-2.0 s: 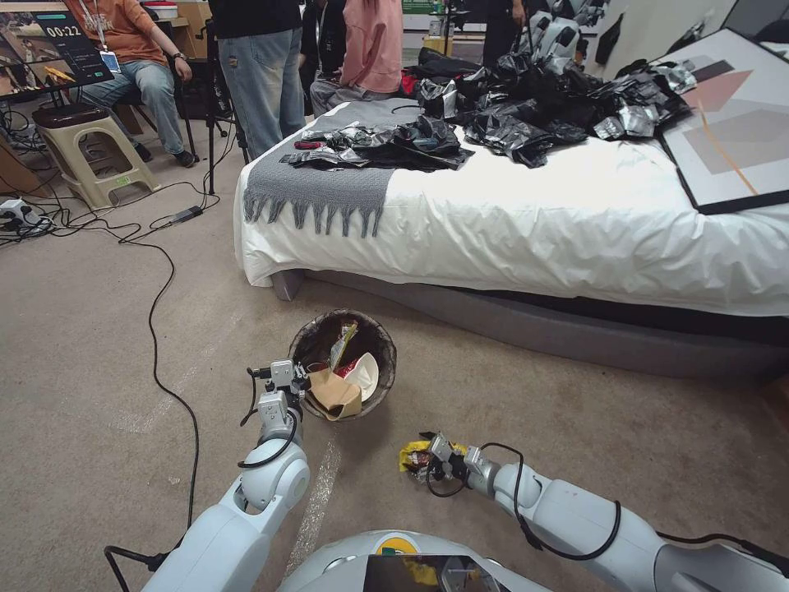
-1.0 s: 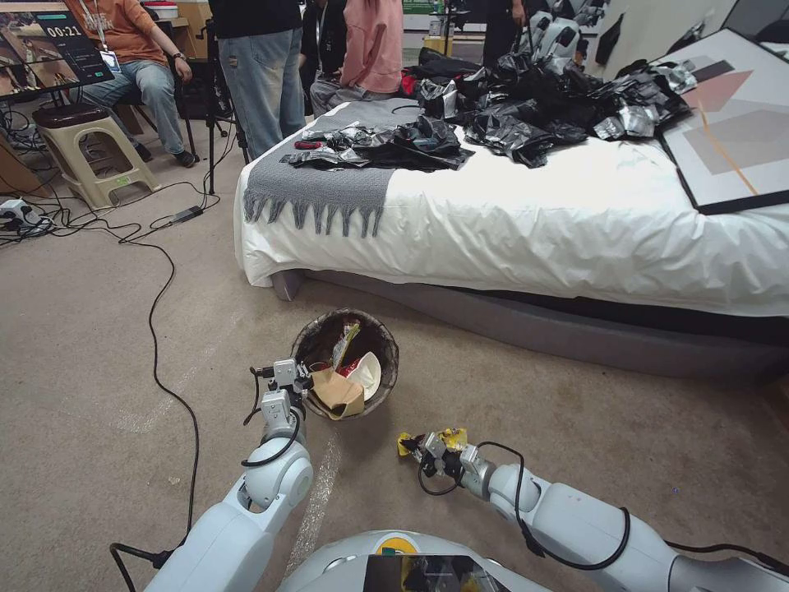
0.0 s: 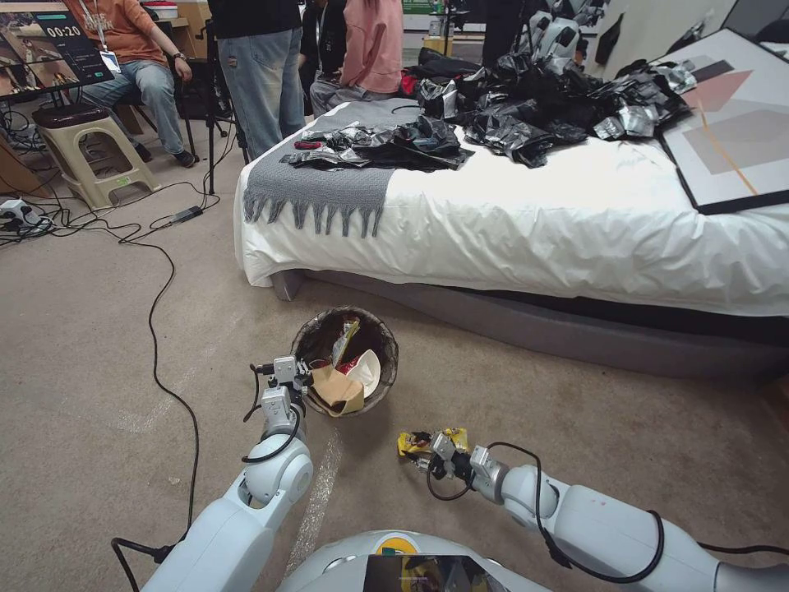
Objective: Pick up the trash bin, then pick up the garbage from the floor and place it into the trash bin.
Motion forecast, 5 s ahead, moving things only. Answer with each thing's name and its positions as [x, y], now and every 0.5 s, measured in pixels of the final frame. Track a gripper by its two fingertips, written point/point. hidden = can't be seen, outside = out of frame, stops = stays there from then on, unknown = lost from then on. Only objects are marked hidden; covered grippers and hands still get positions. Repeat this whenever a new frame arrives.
yellow snack wrapper: [433, 442] [433, 442] [433, 442] [432, 442] [430, 442] [428, 442] [436, 413] [449, 366] [462, 319] [441, 266] [364, 284]
robot's right gripper: [408, 431]/[398, 448] [425, 426]/[407, 464] [431, 429]/[414, 467] [435, 432]/[418, 468] [437, 429]/[420, 464] [431, 431]/[421, 450] [426, 437]/[426, 437] [439, 400]/[439, 400] [465, 326]/[465, 326] [442, 260]/[442, 260] [372, 276]/[372, 276]

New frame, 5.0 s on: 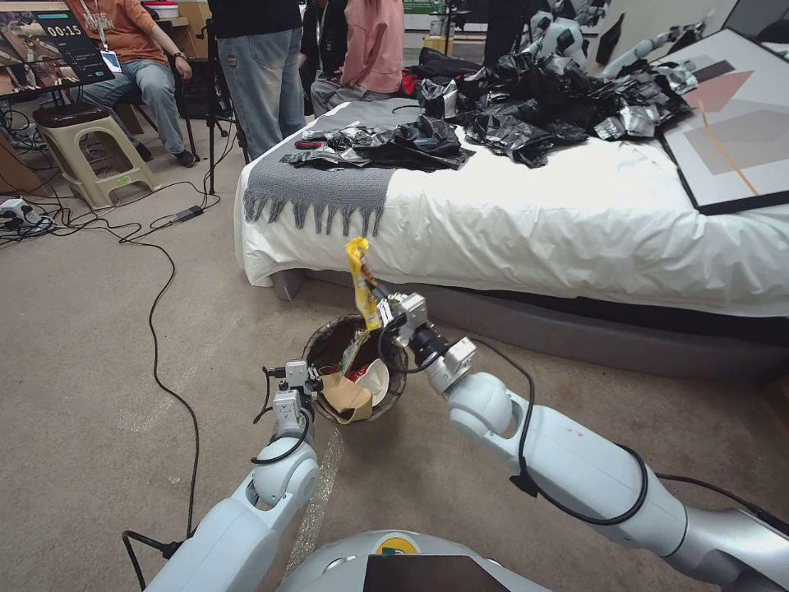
yellow snack wrapper: [364, 284] [349, 327] [357, 349] [362, 364] [362, 366] [363, 368] [360, 369] stops
robot's right gripper: [372, 276]/[372, 276] [350, 320]/[350, 320] [352, 334]/[348, 338] [364, 326]/[341, 345] [372, 320]/[336, 349] [380, 299]/[341, 324] [460, 266]/[415, 275] [544, 298]/[493, 296] [550, 330]/[499, 322] stops

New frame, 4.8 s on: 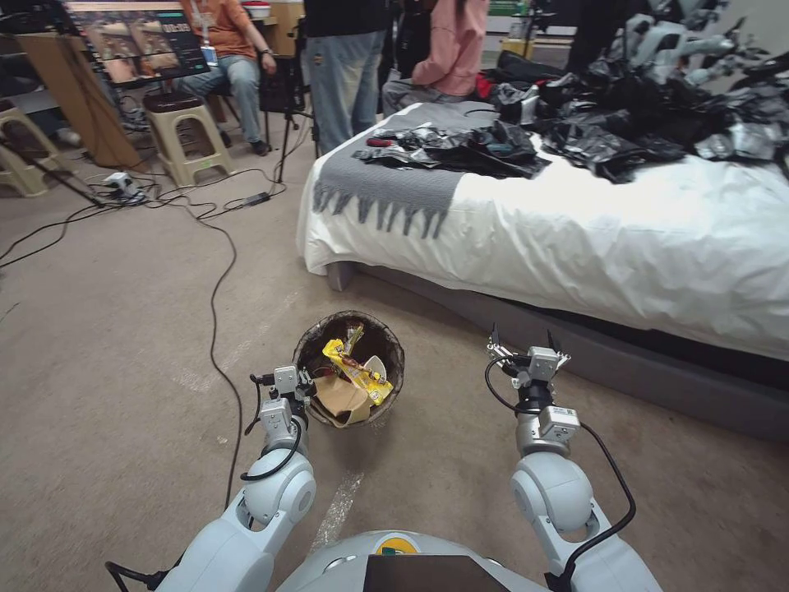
trash bin with black liner: [349, 369] [346, 369] [346, 369] [345, 369] [346, 369] [346, 369] [349, 373] [355, 383] [361, 394] stops
robot's left gripper: [302, 355]/[303, 355] [301, 356]/[302, 356] [298, 356]/[299, 356] [297, 357]/[298, 357] [297, 357]/[298, 357] [297, 356]/[298, 356] [298, 356]/[299, 356] [303, 357]/[304, 357] [319, 383]/[320, 382] [323, 387]/[323, 387] [324, 388]/[325, 387]
robot's right gripper: [548, 330]/[496, 324] [548, 329]/[496, 322] [541, 328]/[490, 322] [538, 329]/[489, 322] [537, 329]/[488, 323] [536, 329]/[487, 323] [535, 329]/[486, 323] [534, 329]/[486, 324] [526, 329]/[479, 324] [523, 331]/[475, 326] [521, 333]/[472, 327]

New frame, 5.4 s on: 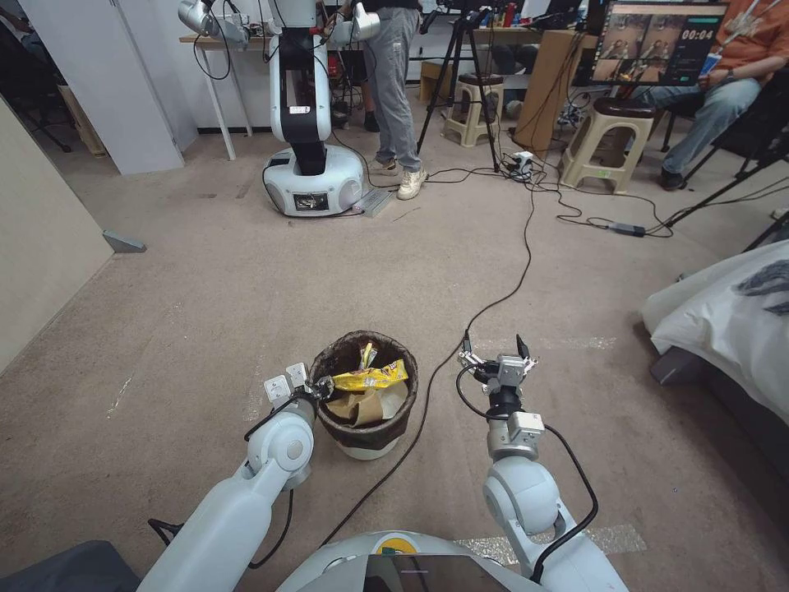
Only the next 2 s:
robot's left gripper: [315, 384]/[334, 376] [295, 371]/[334, 358] [256, 355]/[303, 345] [247, 336]/[304, 333] [244, 347]/[301, 344]
robot's right gripper: [515, 335]/[467, 330] [513, 337]/[465, 332] [515, 334]/[466, 328] [556, 326]/[501, 316] [578, 331]/[519, 321]

